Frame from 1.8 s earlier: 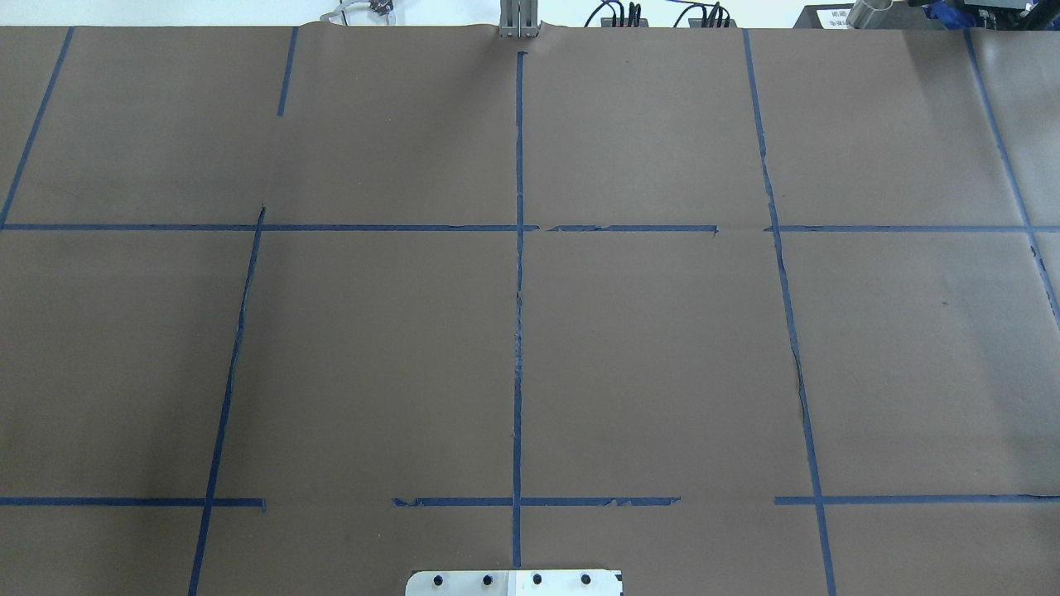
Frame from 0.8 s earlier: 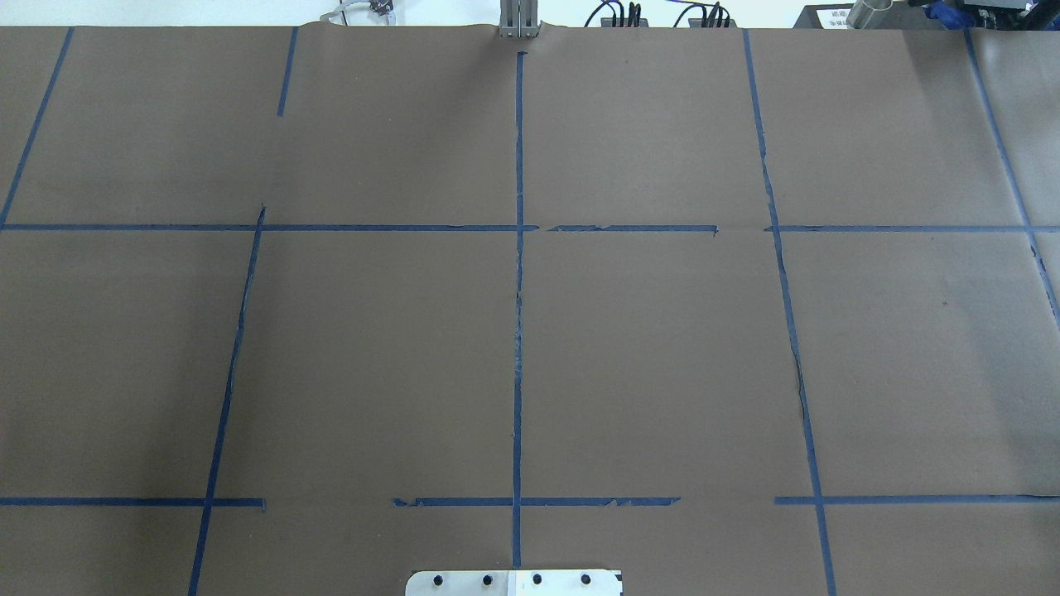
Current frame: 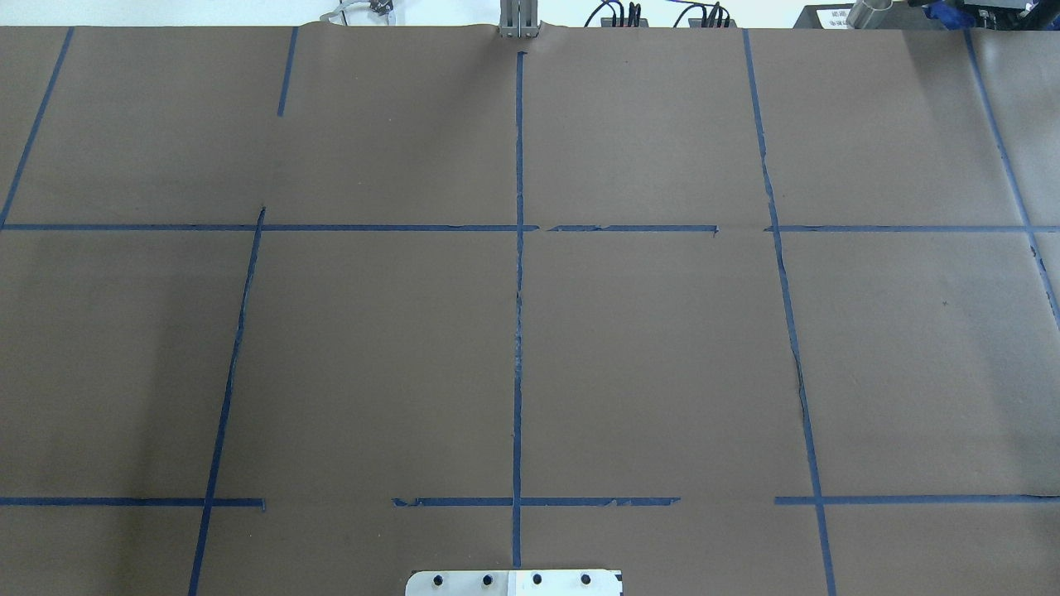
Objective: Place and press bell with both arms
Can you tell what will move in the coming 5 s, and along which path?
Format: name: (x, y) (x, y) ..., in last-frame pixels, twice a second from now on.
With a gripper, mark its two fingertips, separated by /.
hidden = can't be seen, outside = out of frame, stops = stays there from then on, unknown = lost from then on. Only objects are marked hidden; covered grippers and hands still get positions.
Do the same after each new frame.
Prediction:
light blue bell: hidden hidden hidden hidden hidden hidden hidden hidden hidden (205, 353) (342, 314)
robot's left gripper: outside outside outside outside outside outside outside outside outside/(4, 465) (190, 343)/(226, 350) (364, 284)/(407, 287)

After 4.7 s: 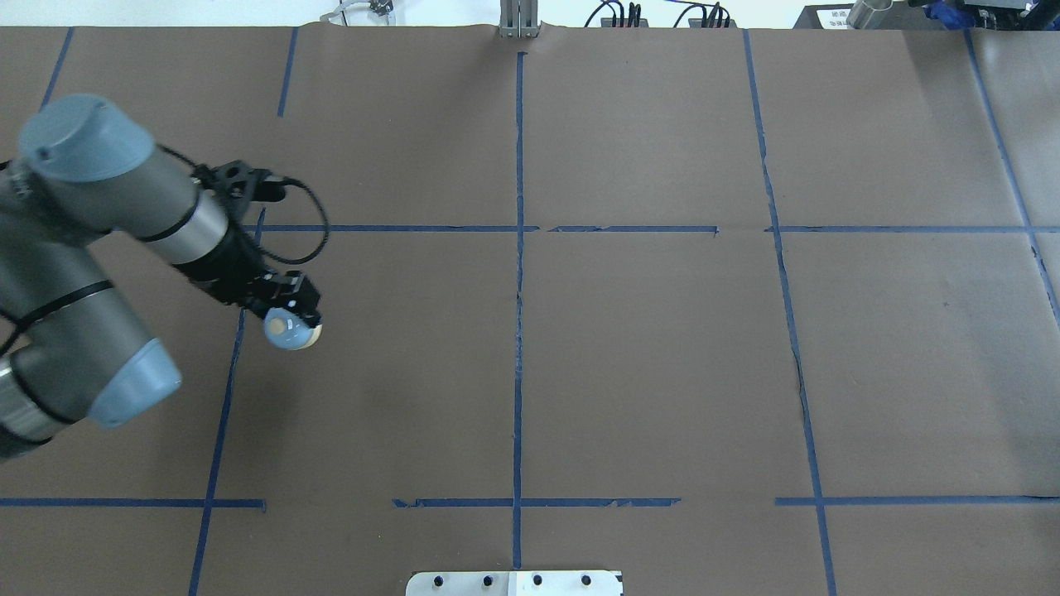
light blue bell: (291, 326) (375, 305) (459, 284) (523, 268) stops
robot's left gripper: (272, 315)/(312, 320) (422, 261)/(465, 263) (480, 264)/(522, 265) (499, 265)/(542, 266) (496, 245)/(554, 247) (465, 185)/(527, 183) (319, 167)/(382, 164) (151, 170)/(215, 169) (97, 189)/(161, 190) stops
robot's right gripper: outside outside outside outside outside (1031, 266)/outside (809, 211)/(864, 223) (589, 224)/(635, 240) (515, 236)/(516, 236) (515, 247)/(515, 247) (522, 252)/(522, 252)

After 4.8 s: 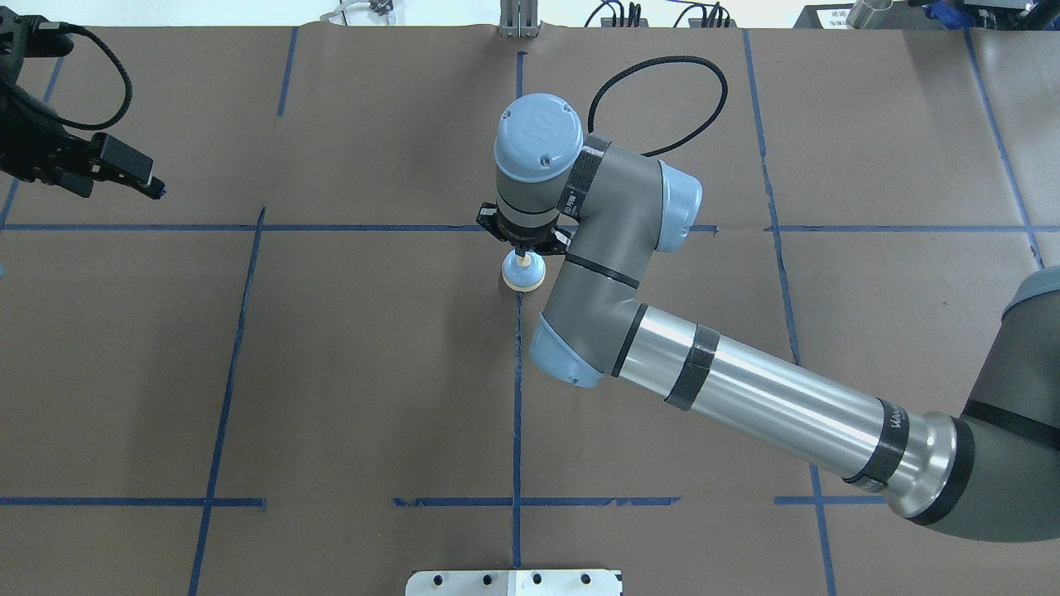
robot's left gripper: (94, 190)/(159, 191) (92, 190)/(157, 191) (92, 190)/(158, 192) (83, 200)/(148, 202) (12, 209)/(75, 222) outside outside outside outside outside outside
robot's right gripper: (519, 250)/(519, 250) (524, 258)/(524, 258) (528, 254)/(528, 254) (665, 250)/(665, 250) (907, 223)/(908, 224) outside outside outside stops

